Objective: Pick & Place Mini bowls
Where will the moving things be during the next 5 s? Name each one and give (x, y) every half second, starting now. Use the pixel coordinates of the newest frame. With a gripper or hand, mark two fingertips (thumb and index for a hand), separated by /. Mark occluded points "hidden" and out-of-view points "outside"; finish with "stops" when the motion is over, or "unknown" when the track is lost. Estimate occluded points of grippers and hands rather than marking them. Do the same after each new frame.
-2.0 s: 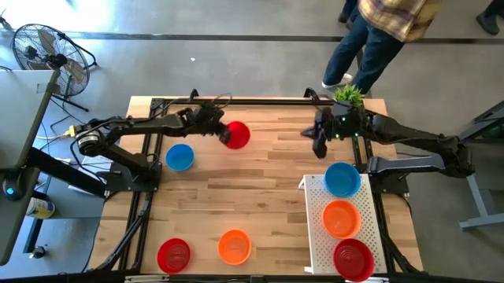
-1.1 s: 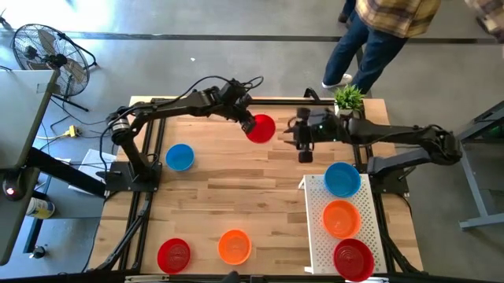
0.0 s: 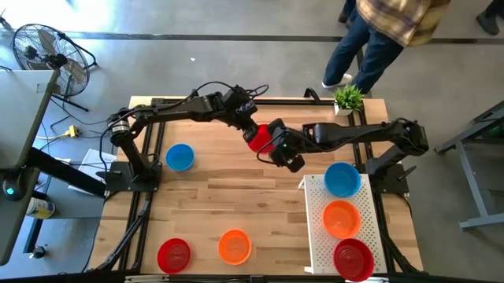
red mini bowl: (262, 139) (263, 140) (266, 136) (275, 133) (288, 154) (307, 186) (333, 221) (350, 243) (356, 248) (358, 251) (357, 254)
robot's left gripper: (259, 127)/(259, 127) (261, 127)/(261, 128) (260, 121)/(262, 126) (255, 119)/(256, 123) (241, 127)/(241, 127) stops
robot's right gripper: (274, 150)/(271, 144) (274, 151)/(274, 151) (274, 150)/(274, 150) (278, 149)/(278, 149) (291, 162)/(291, 162) (310, 201)/(310, 201) (336, 233)/(336, 233) (352, 258)/(352, 258) (359, 265)/(359, 265) (358, 268)/(358, 264) (354, 270)/(354, 270)

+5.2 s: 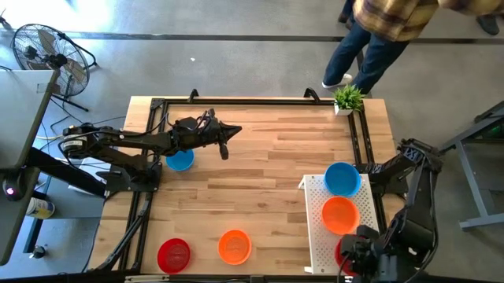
red mini bowl: (173, 256) (173, 256) (173, 256) (173, 256) (173, 256) (173, 256) (173, 256) (173, 256) (178, 250) (189, 235) (210, 203)
robot's left gripper: (242, 127)/(242, 128) (242, 128)/(242, 128) (243, 130)/(243, 130) (242, 135)/(242, 135) (236, 149)/(236, 149) (222, 176)/(222, 176) (203, 198)/(201, 207) (187, 220)/(184, 230) (184, 235)/(182, 244) (190, 238)/(190, 238) (209, 188)/(209, 188)
robot's right gripper: (352, 270)/(352, 270) (347, 263)/(347, 263) (318, 230)/(318, 230) (288, 170)/(288, 170) (279, 139)/(279, 139) (272, 134)/(272, 134) stops

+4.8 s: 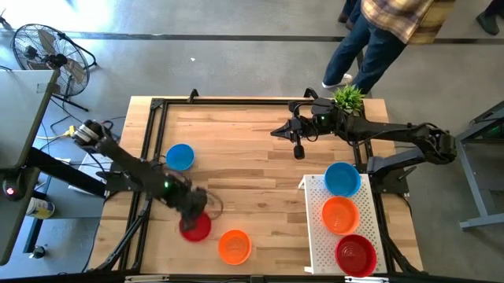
red mini bowl: (195, 226) (232, 171) (244, 156) (249, 152) (250, 157) (250, 157) (250, 157) (250, 157) (252, 158) (266, 172) (287, 195)
robot's left gripper: (195, 212)/(195, 213) (231, 157)/(231, 157) (240, 145)/(240, 145) (242, 140)/(244, 142) (243, 145)/(243, 145) (242, 142)/(242, 142) (223, 136)/(223, 136) stops
robot's right gripper: (271, 134)/(271, 134) (271, 134)/(271, 134) (272, 135)/(272, 135) (272, 135)/(272, 135) (272, 133)/(272, 133) (269, 142)/(269, 141) (258, 149)/(261, 143) (254, 149)/(257, 145) (255, 151)/(255, 151) (263, 149)/(263, 149) (289, 176)/(289, 176)

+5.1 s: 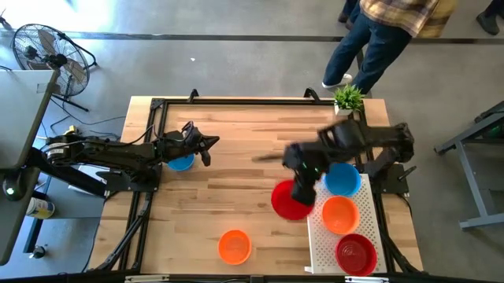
red mini bowl: (291, 200) (331, 239) (357, 247) (360, 250) stops
person's hand: outside (474, 50)/(484, 53) (419, 55)/(426, 57) (404, 57)/(410, 59) (411, 64)/(417, 65) (413, 70)/(418, 72) (413, 75)/(417, 78) (420, 72)/(425, 76) (401, 58)/(405, 61) outside outside
robot's left gripper: (219, 137)/(219, 137) (220, 137)/(220, 137) (220, 138)/(220, 138) (219, 138)/(219, 138) (219, 138)/(219, 138) (219, 138)/(219, 138) (224, 147)/(224, 147) (228, 165)/(228, 165) (234, 177)/(234, 177) (230, 219)/(231, 226) (225, 229)/(229, 235)
robot's right gripper: (295, 185)/(295, 185) (329, 225)/(329, 225) (362, 229)/(362, 229) (361, 233)/(361, 233) (360, 235)/(360, 232) (363, 235)/(363, 232) (335, 219)/(335, 219) (302, 187)/(302, 186) (288, 147)/(288, 146) stops

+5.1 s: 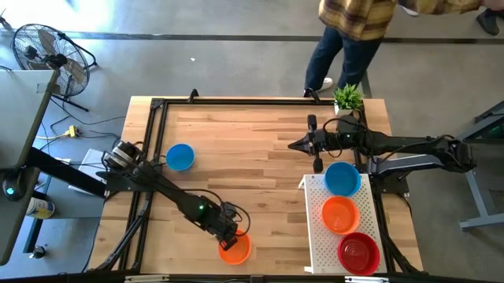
orange mini bowl: (235, 247) (233, 236) (246, 198) (258, 177) (269, 162) (269, 163) (269, 165) (269, 166) (268, 163) (269, 160) (280, 165)
person's hand: outside (466, 57)/(482, 62) outside outside outside outside outside outside (482, 22)/(493, 21) outside outside
robot's left gripper: (224, 229)/(228, 235) (226, 228)/(226, 229) (237, 188)/(237, 188) (261, 152)/(262, 152) (266, 151)/(266, 151) (265, 152)/(265, 152) (266, 154)/(266, 154) (268, 155)/(268, 155) (267, 153)/(268, 155) (262, 139)/(263, 143) (256, 135)/(256, 135)
robot's right gripper: (288, 147)/(288, 147) (288, 147)/(288, 147) (288, 146)/(288, 146) (288, 142)/(288, 142) (289, 157)/(289, 155) (283, 177)/(280, 171) (280, 175)/(276, 170) (280, 176)/(278, 173) (279, 175)/(279, 175) (279, 173)/(279, 173) (281, 167)/(281, 167)

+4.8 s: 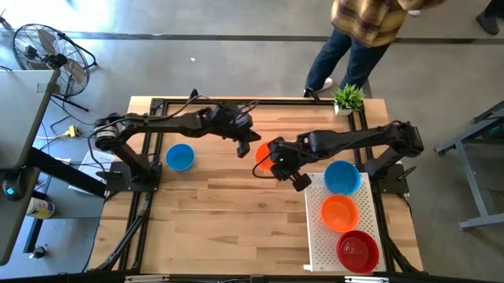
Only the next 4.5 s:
orange mini bowl: (269, 157) (295, 177) (321, 197) (337, 208) (341, 210) stops
robot's left gripper: (261, 138)/(261, 138) (246, 131)/(246, 131) (240, 132)/(240, 132) (240, 130)/(240, 130) (240, 130)/(240, 130) (240, 130)/(240, 130) (236, 138)/(236, 138) (212, 145)/(212, 146) (187, 146)/(187, 146) (187, 142)/(190, 146)
robot's right gripper: (279, 171)/(279, 171) (292, 175)/(292, 175) (325, 212)/(325, 212) (340, 226)/(340, 226) (343, 226)/(343, 226) (343, 230)/(343, 223) (320, 222)/(320, 221) (285, 187)/(285, 187) (280, 172)/(280, 172) (280, 174)/(280, 174)

